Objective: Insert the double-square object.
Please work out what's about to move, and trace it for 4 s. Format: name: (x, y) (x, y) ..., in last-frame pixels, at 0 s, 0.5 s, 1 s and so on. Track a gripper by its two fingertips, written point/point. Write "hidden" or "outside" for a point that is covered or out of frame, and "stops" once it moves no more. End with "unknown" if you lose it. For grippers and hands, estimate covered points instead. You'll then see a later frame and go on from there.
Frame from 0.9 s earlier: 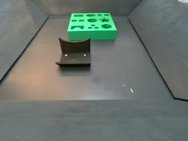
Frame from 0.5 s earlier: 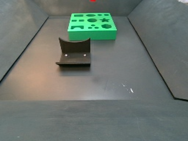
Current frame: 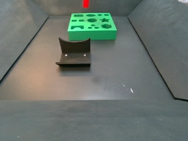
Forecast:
red double-square peg: (86, 2) (82, 3) (81, 4) (81, 6) (81, 8) (79, 9) (77, 10) (79, 12) (79, 16)
robot gripper: outside outside outside (84, 4)/(80, 3) (83, 7)/(80, 5) (78, 8)/(78, 6) (76, 8)/(78, 7) (78, 11)/(79, 9) (78, 15)/(80, 14)

